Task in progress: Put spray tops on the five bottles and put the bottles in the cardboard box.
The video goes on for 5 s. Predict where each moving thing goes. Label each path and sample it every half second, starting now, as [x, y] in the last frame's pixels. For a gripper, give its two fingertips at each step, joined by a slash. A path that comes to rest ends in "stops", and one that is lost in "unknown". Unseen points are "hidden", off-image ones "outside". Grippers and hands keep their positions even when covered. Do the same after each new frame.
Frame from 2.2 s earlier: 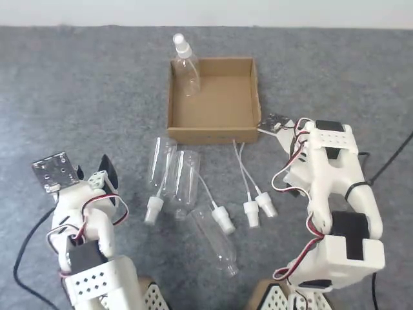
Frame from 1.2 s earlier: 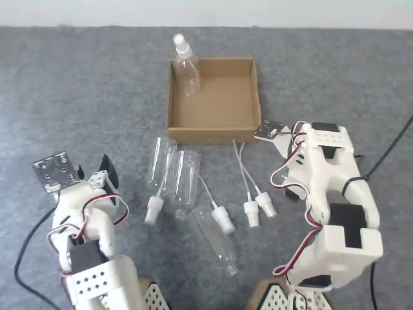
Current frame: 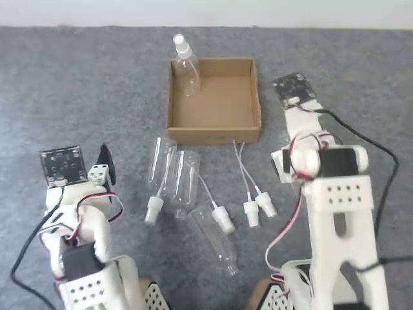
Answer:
clear plastic bottle: [297, 156] [326, 154] [350, 156] [367, 159] [377, 162] [388, 164] [396, 167] stops
white spray top: [217, 210] [217, 210] [217, 210] [217, 210] [220, 210] [223, 209] [227, 208] [228, 202] hidden hidden hidden
clear plastic bottle: [162, 168] [162, 168] [162, 168] [162, 168] [162, 168] [162, 168] [162, 168] [158, 167] [144, 167] [140, 167] [140, 167]
white spray top: [157, 200] [157, 200] hidden hidden hidden hidden [157, 200] [154, 200] [144, 201] [140, 201] [140, 201]
white spray top: [250, 201] [250, 201] [250, 201] [250, 201] [250, 201] [250, 201] [252, 200] [259, 194] stops
white spray top: [260, 194] [260, 194] [260, 194] [260, 194] [260, 194] [260, 194] [263, 192] [276, 184] stops
left gripper: [75, 151]/[104, 143] [121, 157]/[145, 158] [161, 166]/[175, 181] [196, 179]/[201, 200] [201, 184]/[203, 206] [206, 189]/[206, 211] [208, 193]/[207, 214] [197, 189]/[197, 209] [204, 190]/[205, 210] [218, 195]/[218, 215] [220, 199]/[219, 214]
right gripper: [284, 164]/[311, 151] [308, 150]/[341, 151] [333, 149]/[365, 157] [350, 150]/[381, 163] [362, 153]/[391, 168] [374, 155]/[401, 173] [383, 157]/[409, 176] stops

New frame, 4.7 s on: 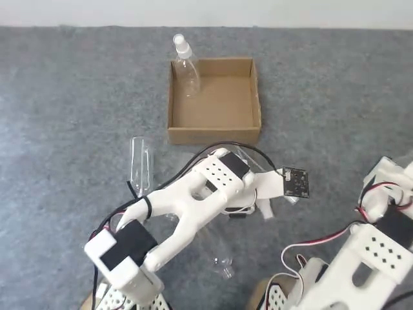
clear plastic bottle: [396, 167] [396, 167] [396, 167] [396, 167] [390, 162] [368, 153] [312, 140] [261, 143] [221, 153] [198, 172] [190, 182]
white spray top: hidden hidden hidden hidden hidden hidden [196, 96] [152, 91] [131, 100] [127, 120] [136, 125]
left gripper: [220, 196]/[219, 216] [220, 200]/[219, 213] [219, 201]/[219, 211] [225, 170]/[228, 180] [232, 140]/[238, 150] [230, 111]/[240, 119] [192, 87]/[208, 94] [143, 76]/[166, 81] [115, 83]/[142, 85] [105, 102]/[131, 103] [111, 108]/[136, 108]
right gripper: [383, 157]/[409, 176] [383, 157]/[409, 176] [383, 157]/[409, 176] [383, 157]/[409, 176] [377, 153]/[404, 170] [353, 143]/[384, 155] [292, 131]/[329, 130] [239, 136]/[272, 126] [199, 147]/[227, 132] [174, 168]/[197, 148] [165, 179]/[186, 157]

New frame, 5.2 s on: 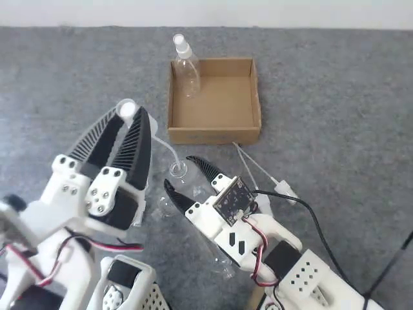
white spray top: [141, 123] [147, 134] [153, 144] [162, 149] [171, 154] [177, 160] [178, 163] [178, 165] [178, 167] [182, 168] [185, 169]
left gripper: [118, 106]/[142, 106] [125, 118]/[148, 119] [134, 128]/[155, 130] [145, 135]/[165, 136] [158, 140]/[176, 143] [165, 144]/[193, 153] [157, 143]/[188, 152] [145, 141]/[178, 148] [134, 138]/[167, 143] [138, 140]/[171, 145] [143, 141]/[175, 148]

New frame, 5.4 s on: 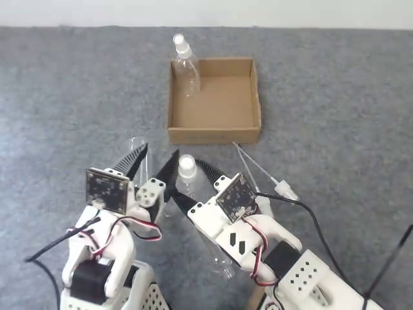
clear plastic bottle: [192, 185] [190, 185] [189, 185] [195, 170] [189, 130] [181, 98] [185, 83] [185, 83] [187, 82] [188, 82] [190, 85]
white spray top: [188, 170] [196, 181] [194, 183] [203, 163] [191, 116] [179, 78] [183, 63] [182, 62] [185, 60] [186, 59] hidden
left gripper: [147, 143]/[179, 149] [156, 145]/[188, 155] [94, 142]/[127, 138] [83, 155]/[114, 148] [91, 161]/[120, 158] [96, 164]/[123, 162] stops
right gripper: [170, 183]/[192, 160] [170, 187]/[190, 167] [170, 187]/[190, 167] [176, 167]/[199, 148] [170, 126]/[196, 111] [161, 94]/[189, 81] [167, 79]/[194, 70] [166, 82]/[193, 72] [171, 77]/[196, 72] [173, 77]/[198, 73] [177, 82]/[201, 77]

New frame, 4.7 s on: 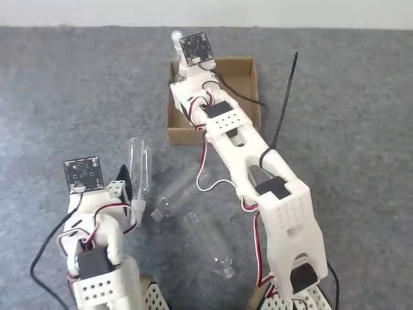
clear plastic bottle: [188, 82] [191, 87] [194, 91] [195, 92] [195, 92] hidden hidden hidden hidden [195, 92] [195, 92]
white spray top: [186, 59] hidden hidden [193, 64] [193, 64] [193, 64] hidden [193, 64] stops
left gripper: [96, 165]/[124, 164] [96, 165]/[124, 164] [96, 165]/[124, 164] [96, 165]/[124, 164] [96, 165]/[124, 164] [96, 165]/[124, 164] [96, 165]/[124, 164] [96, 165]/[124, 164] [64, 177]/[90, 168] [45, 184]/[69, 171] [46, 184]/[70, 172]
right gripper: [174, 78]/[198, 74] [179, 85]/[203, 79] [181, 93]/[206, 85] [177, 99]/[209, 88] [176, 101]/[208, 90] [174, 105]/[206, 94] [180, 118]/[212, 104] [181, 143]/[210, 125] [173, 166]/[196, 145] [169, 187]/[184, 163] [170, 201]/[175, 174]

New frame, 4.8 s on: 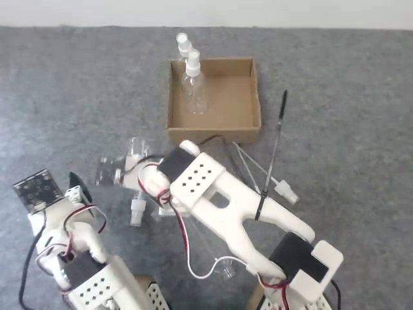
right gripper: [169, 196]/[177, 170] [172, 207]/[170, 180] [176, 202]/[172, 181] [178, 194]/[178, 174] [180, 185]/[185, 165] [226, 173]/[237, 154] [279, 179]/[295, 162] [304, 196]/[323, 180] [307, 205]/[326, 190] stops

